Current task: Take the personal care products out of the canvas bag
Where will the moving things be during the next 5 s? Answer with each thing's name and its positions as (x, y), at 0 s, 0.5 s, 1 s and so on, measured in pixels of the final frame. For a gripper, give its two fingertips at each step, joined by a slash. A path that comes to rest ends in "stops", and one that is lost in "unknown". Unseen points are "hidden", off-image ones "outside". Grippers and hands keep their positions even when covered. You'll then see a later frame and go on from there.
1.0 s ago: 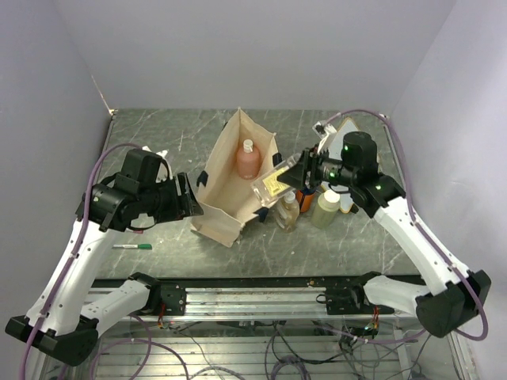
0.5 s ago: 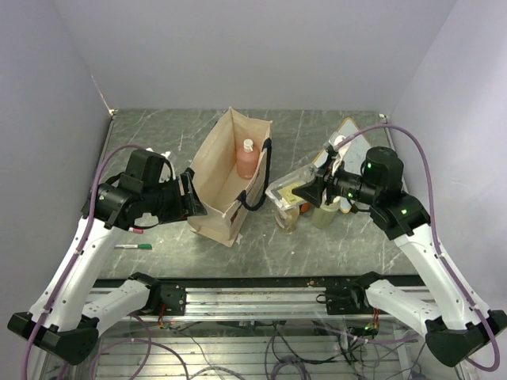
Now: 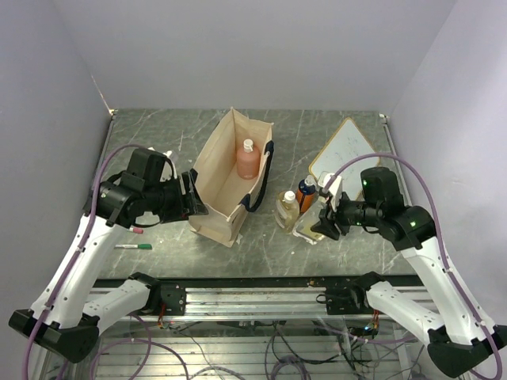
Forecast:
clear square bottle with yellow label: (312, 222) (320, 239) (308, 231) stops
robot's left gripper: (188, 216)/(207, 211) (193, 208)/(211, 202) (193, 202)/(212, 196) (193, 205)/(211, 199) (185, 217)/(204, 211) (177, 220)/(197, 215) (166, 217)/(187, 212) (168, 213)/(189, 208) (170, 210)/(191, 205) stops
robot's right gripper: (312, 226)/(317, 213) (317, 246)/(319, 233) (305, 239)/(307, 225) (308, 240)/(312, 212) (304, 183)/(328, 166) (255, 143)/(281, 138) (228, 151)/(254, 141) (235, 152)/(257, 142) (237, 159)/(257, 150) (235, 157)/(257, 148) (238, 160)/(256, 152)

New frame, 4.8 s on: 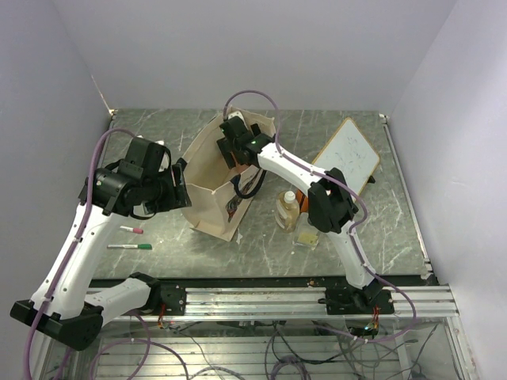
pink pump bottle: (243, 159) (241, 160) (235, 162) (229, 160) (225, 155) (225, 137) (246, 152) (257, 194) (257, 232) (259, 235) (261, 235)
robot's left gripper: (169, 207)/(190, 203) (170, 207)/(191, 202) (164, 216)/(184, 210) (165, 219)/(185, 213) (166, 219)/(186, 213) (172, 219)/(192, 214) (179, 215)/(199, 211) (183, 212)/(202, 208) (182, 211)/(201, 207) (181, 208)/(201, 205) (178, 204)/(199, 200)
robot's right gripper: (235, 161)/(258, 151) (235, 160)/(252, 153) (227, 162)/(245, 156) (223, 159)/(242, 154) (219, 148)/(239, 147) (222, 126)/(242, 131) (246, 139)/(265, 143) (255, 191)/(272, 182) (252, 234)/(266, 218) (251, 237)/(266, 221) (250, 214)/(277, 197)

